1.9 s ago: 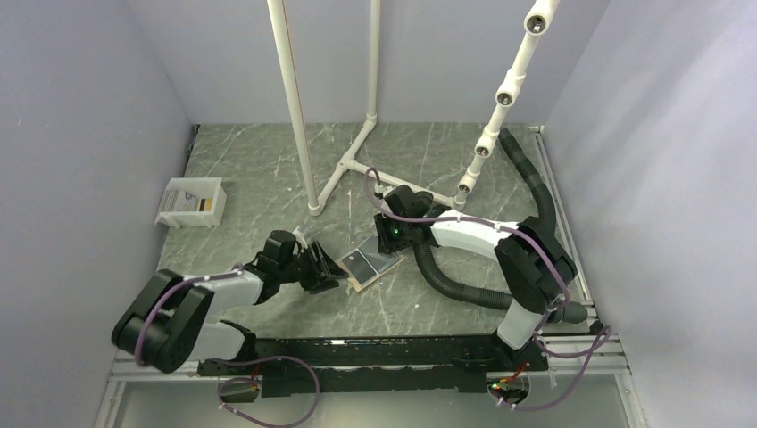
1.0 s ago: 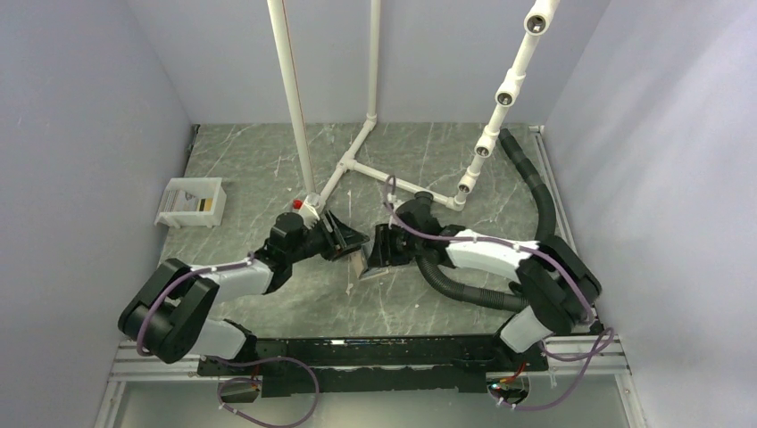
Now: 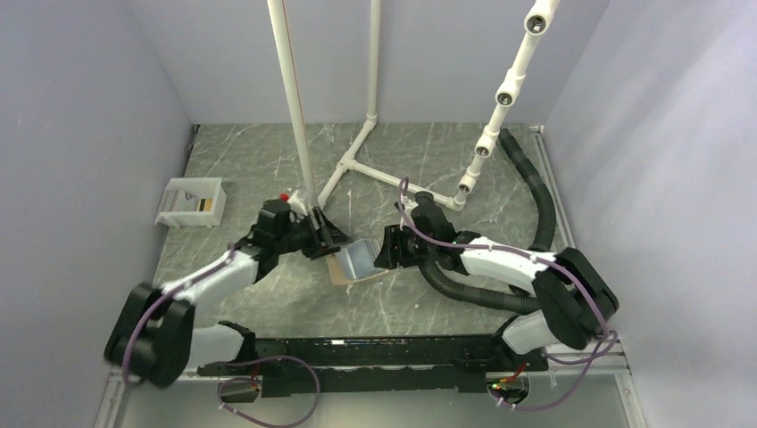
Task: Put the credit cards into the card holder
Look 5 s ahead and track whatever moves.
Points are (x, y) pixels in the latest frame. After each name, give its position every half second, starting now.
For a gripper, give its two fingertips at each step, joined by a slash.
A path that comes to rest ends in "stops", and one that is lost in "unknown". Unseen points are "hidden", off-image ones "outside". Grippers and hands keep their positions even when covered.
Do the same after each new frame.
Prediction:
robot's left gripper: (340, 248)/(351, 239) (316, 279)/(330, 265) (341, 260)/(351, 254) (360, 254)/(368, 249) (366, 252)/(373, 247) (370, 250)/(377, 245) (375, 248)/(381, 244) (373, 235)/(374, 235) (369, 246)/(369, 246) (368, 245)/(368, 245) (368, 239)/(368, 239)

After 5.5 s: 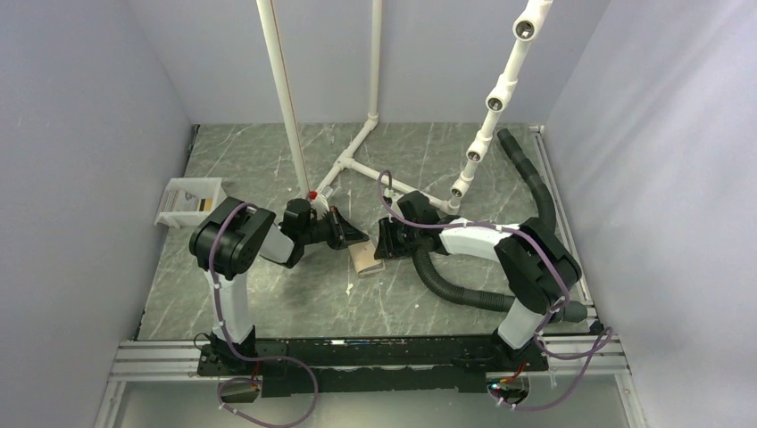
robot's right gripper: (376, 256)/(381, 255) (379, 255)/(389, 253) (380, 247)/(394, 244) (395, 236)/(404, 235) (395, 244)/(401, 243) (396, 243)/(397, 243) (381, 242)/(381, 242) (373, 245)/(373, 245) (372, 246)/(372, 246) stops

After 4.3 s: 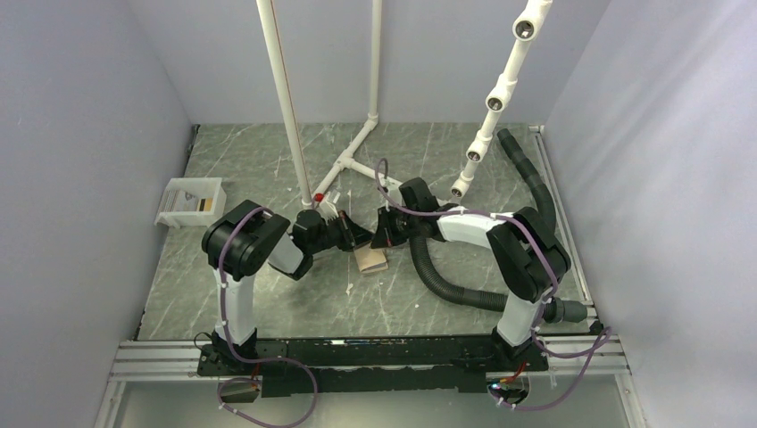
robot's left gripper: (377, 237)/(377, 237) (377, 237)/(377, 237) (361, 239)/(365, 236) (344, 262)/(353, 254) (343, 251)/(350, 243) (346, 247)/(352, 242) stops

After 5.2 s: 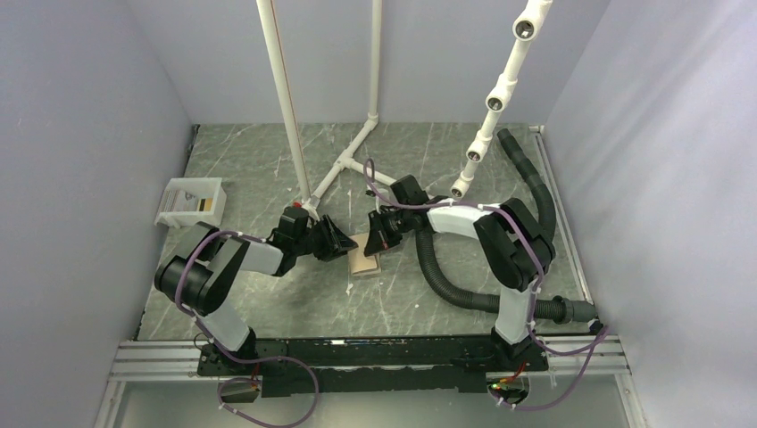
robot's right gripper: (364, 254)/(364, 254) (362, 254)/(362, 254) (360, 253)/(360, 253) (359, 256)/(359, 256) (352, 240)/(365, 237) (372, 252)/(384, 250) (380, 256)/(384, 255) (382, 255)/(383, 255) (381, 255)/(385, 254) (382, 256)/(387, 255) (388, 259)/(388, 259)

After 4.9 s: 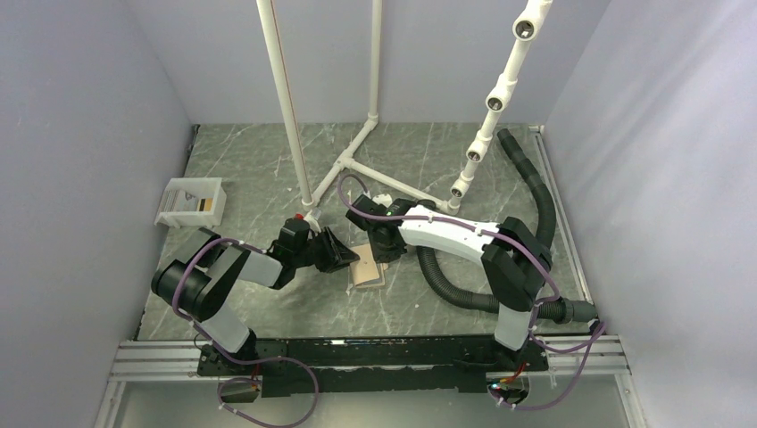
robot's right gripper: (388, 259)/(388, 259) (383, 261)/(383, 261) (375, 257)/(375, 257) (371, 263)/(371, 263) (369, 265)/(369, 265) (367, 265)/(367, 265) (365, 267)/(365, 267) (361, 268)/(361, 268) (359, 268)/(359, 268) (364, 247)/(378, 244) (378, 268)/(391, 268)

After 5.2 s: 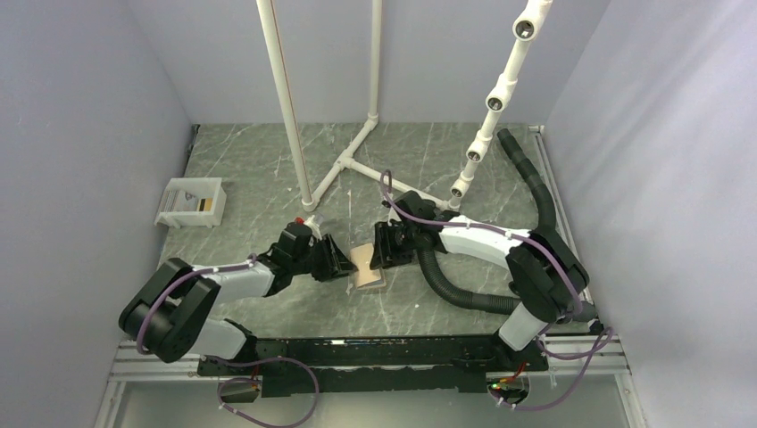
robot's left gripper: (349, 271)/(356, 268) (353, 268)/(358, 265) (357, 256)/(362, 254) (367, 255)/(371, 253) stops
robot's right gripper: (371, 266)/(382, 266) (378, 269)/(378, 269) (380, 269)/(380, 269) (381, 271)/(381, 271) (380, 269)/(380, 269) (380, 268)/(384, 267) (383, 256)/(397, 253) (381, 253)/(389, 251) (384, 256)/(387, 255) (382, 255)/(382, 255) (375, 260)/(375, 260)

